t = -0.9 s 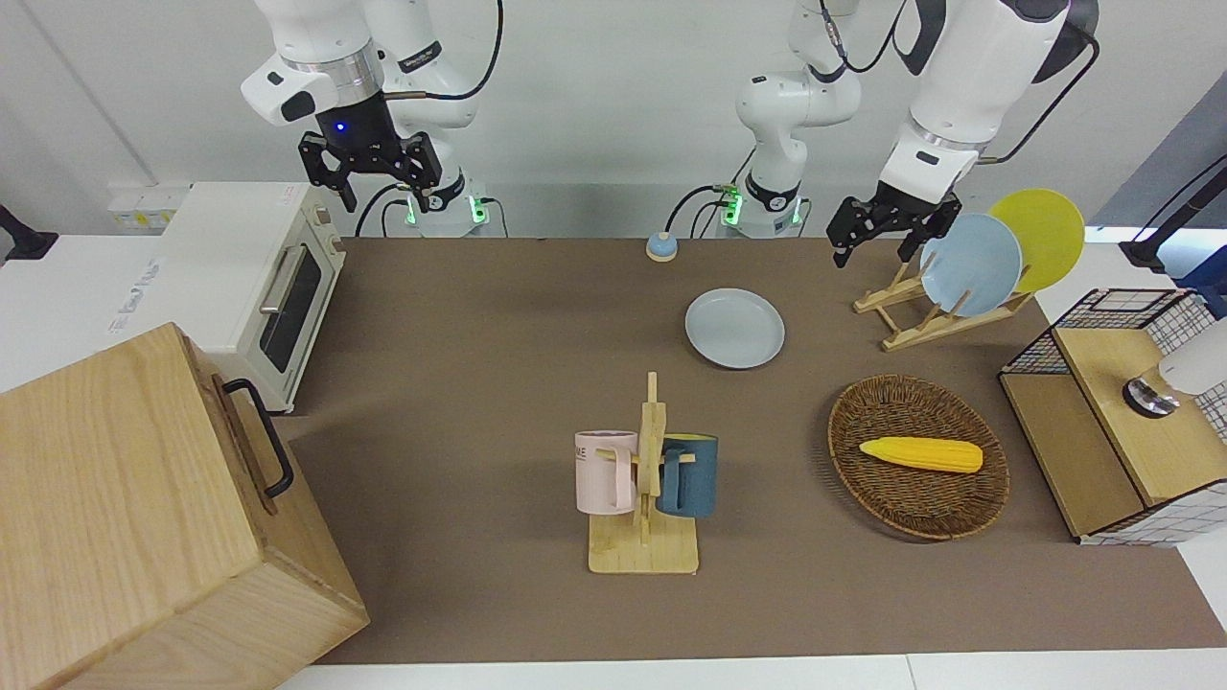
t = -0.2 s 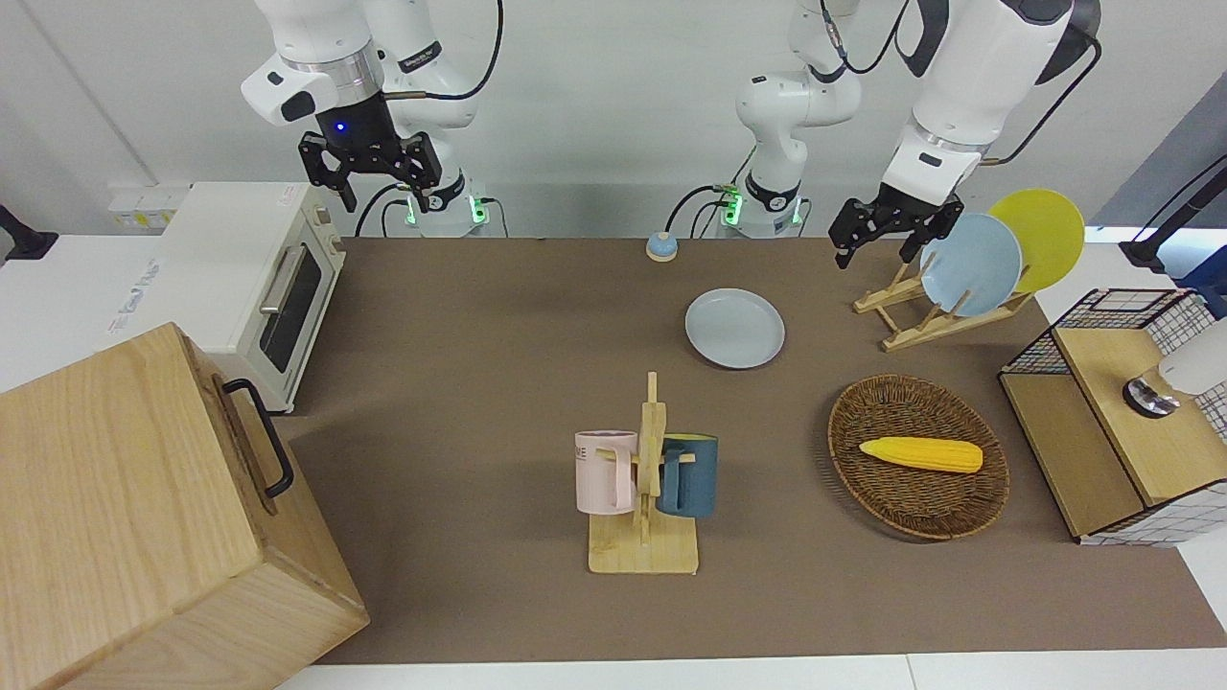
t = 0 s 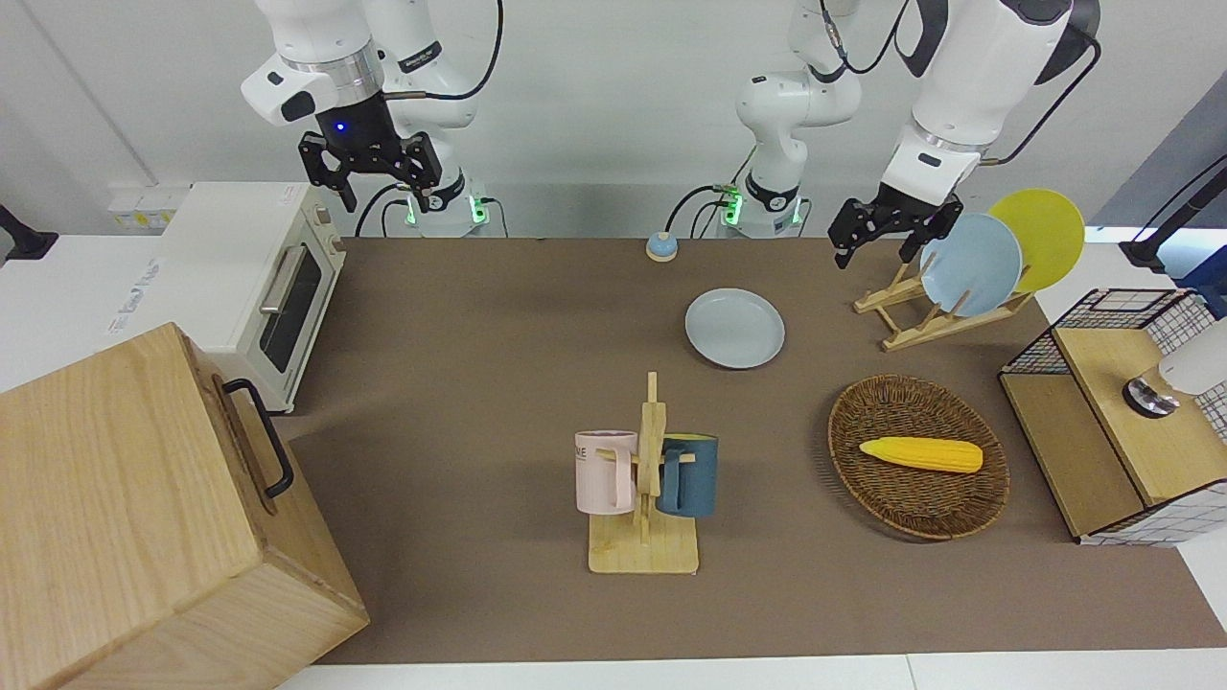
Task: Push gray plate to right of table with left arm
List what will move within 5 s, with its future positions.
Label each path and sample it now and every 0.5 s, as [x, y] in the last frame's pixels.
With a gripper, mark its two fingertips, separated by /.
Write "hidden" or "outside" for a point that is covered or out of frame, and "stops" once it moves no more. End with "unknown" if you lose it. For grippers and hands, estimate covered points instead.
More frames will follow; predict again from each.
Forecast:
gray plate: [734, 328] [734, 328] [734, 328] [734, 328] [734, 328] [734, 328] [734, 328] [734, 328] [730, 325] [702, 324] [660, 321]
right gripper: [840, 268]/[905, 263] [835, 272]/[899, 268] [817, 291]/[870, 285] [797, 304]/[846, 299] [779, 313]/[821, 307] [763, 316]/[794, 311] [754, 315]/[782, 311] [758, 316]/[778, 313] [765, 316]/[772, 315] [742, 315]/[746, 315] [700, 313]/[704, 313]

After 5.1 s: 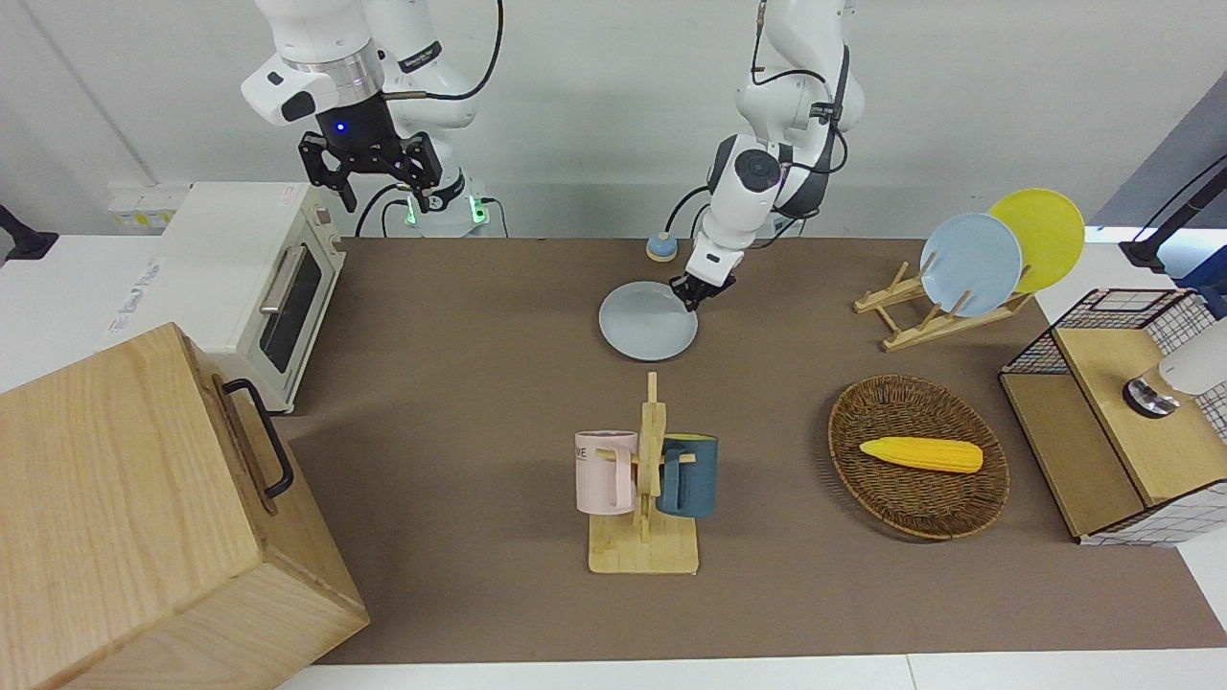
gray plate: [648, 320] [619, 322] [591, 326] [560, 329] [543, 329] stops
right gripper: [688, 312]/[692, 312] [660, 312]/[664, 312] [633, 312]/[637, 312] [601, 315]/[605, 315] [584, 316]/[588, 316] [568, 316]/[579, 314] [573, 317]/[603, 314] [631, 315]/[669, 311] [688, 312]/[736, 308] [752, 315]/[805, 313] [800, 300]/[856, 297]

